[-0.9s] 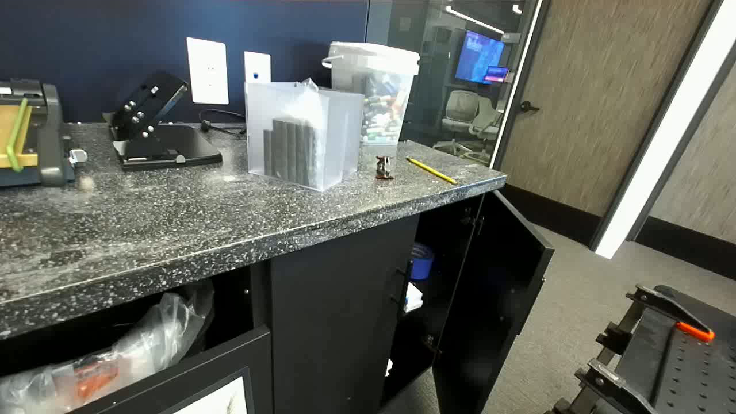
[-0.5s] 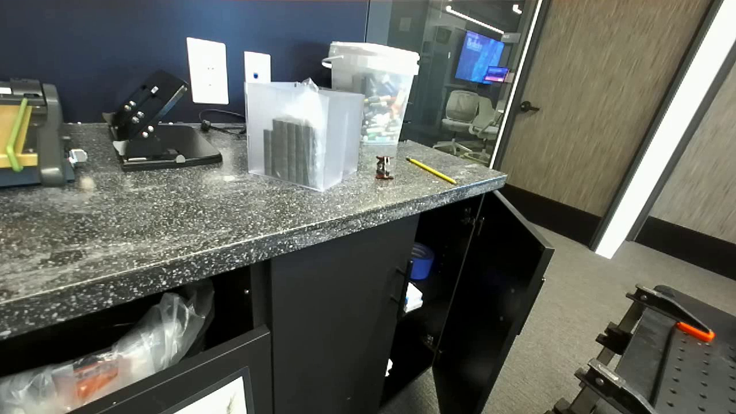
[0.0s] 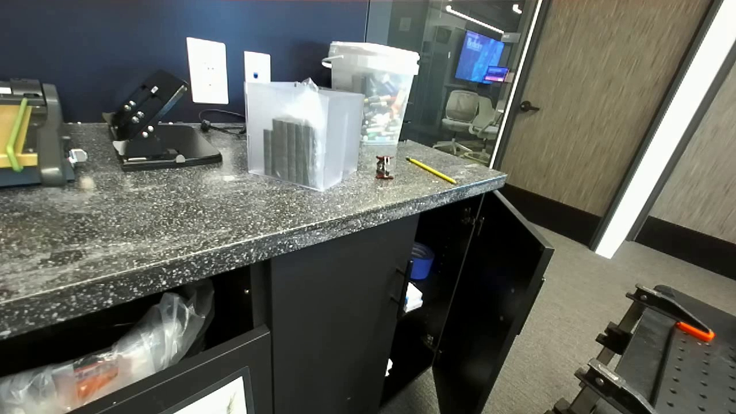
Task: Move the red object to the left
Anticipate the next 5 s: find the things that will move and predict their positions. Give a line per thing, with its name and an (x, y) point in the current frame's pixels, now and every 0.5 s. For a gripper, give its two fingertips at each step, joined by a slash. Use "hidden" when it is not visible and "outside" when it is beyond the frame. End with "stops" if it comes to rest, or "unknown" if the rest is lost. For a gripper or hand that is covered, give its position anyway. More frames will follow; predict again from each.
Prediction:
red staple remover: (384, 168) (384, 168) (384, 168) (384, 168) (384, 168) (384, 168) (387, 168) (392, 168) (396, 166) (396, 154) (406, 137)
gripper: outside (619, 38)/(571, 30) (526, 78)/(481, 73) (483, 111)/(441, 109) (454, 137)/(412, 132) (427, 150)/(386, 145) (420, 164)/(379, 158) (408, 175)/(386, 172) (408, 176)/(394, 174) (403, 163)/(388, 163) (422, 145)/(406, 147)

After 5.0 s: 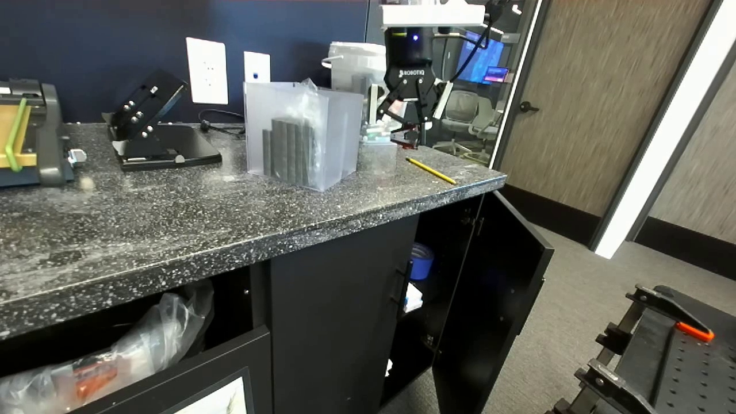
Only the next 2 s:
red staple remover: (406, 137) (383, 160) (304, 235) (293, 221) (282, 208)
gripper: (422, 145)/(406, 147) (406, 167)/(387, 171) (330, 243)/(301, 250) (316, 181)/(291, 183) (304, 212)/(282, 216)

